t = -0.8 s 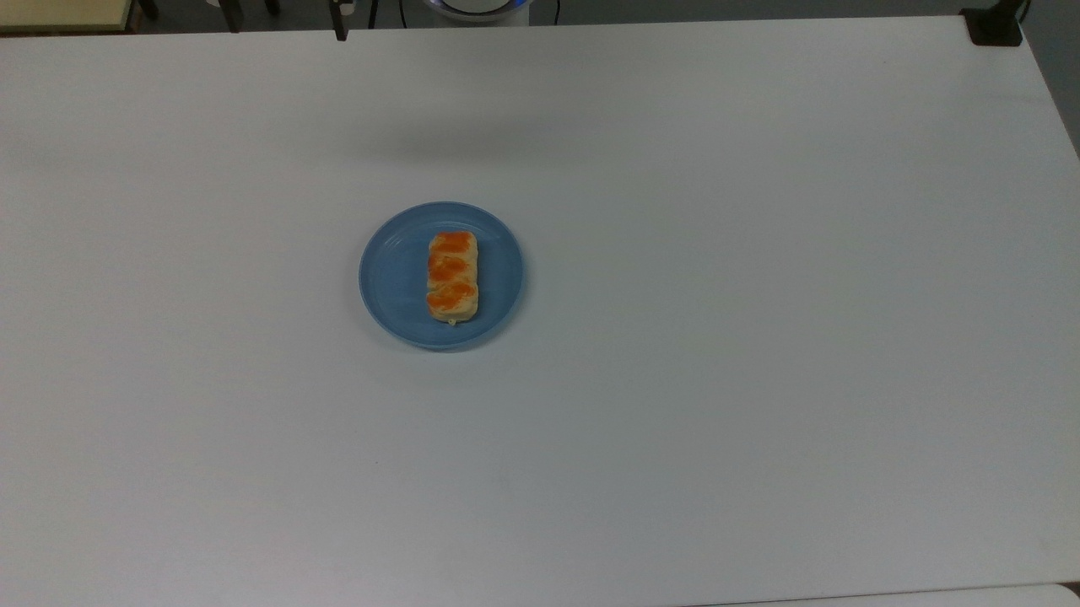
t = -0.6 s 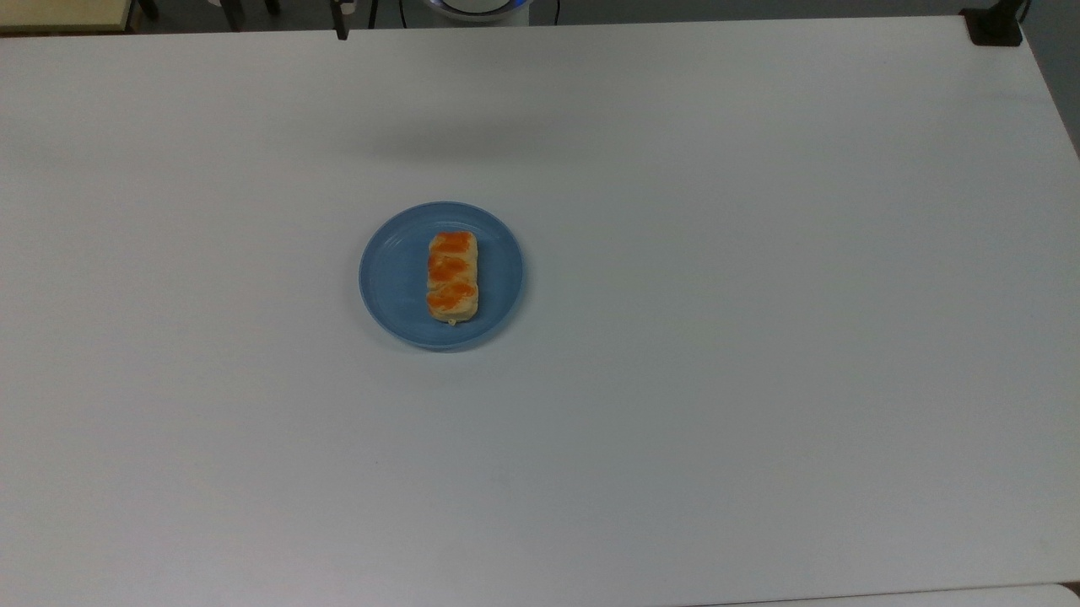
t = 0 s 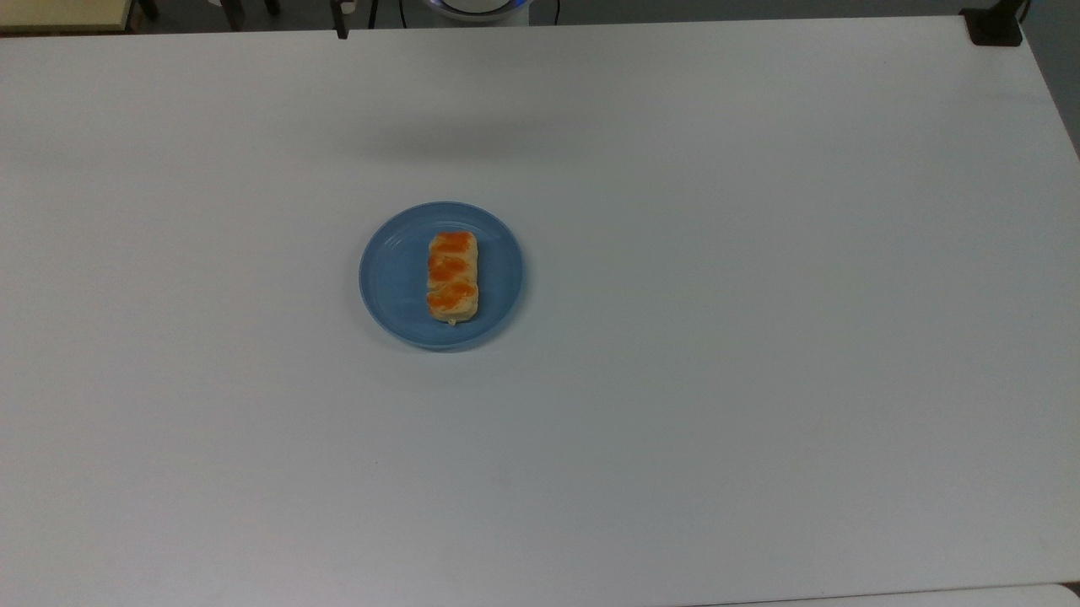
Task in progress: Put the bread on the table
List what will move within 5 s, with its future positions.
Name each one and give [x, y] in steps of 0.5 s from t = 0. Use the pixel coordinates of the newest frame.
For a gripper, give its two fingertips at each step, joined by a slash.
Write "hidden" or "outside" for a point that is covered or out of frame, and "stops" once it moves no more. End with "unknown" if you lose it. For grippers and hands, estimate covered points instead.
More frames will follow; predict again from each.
toy bread loaf: [452, 277] [452, 277] [452, 277] [452, 277] [452, 277] [455, 279] [435, 265] [386, 211] [298, 172] [232, 180] [222, 192]
gripper: [242, 20]/[338, 27] [263, 51]/[357, 56] [347, 160]/[432, 161] [409, 224]/[486, 232] [433, 253]/[504, 260] [432, 260]/[493, 267] [434, 263]/[464, 267] [365, 190]/[396, 191] [268, 148]/[299, 147] [212, 159]/[242, 161] [183, 176]/[245, 184]

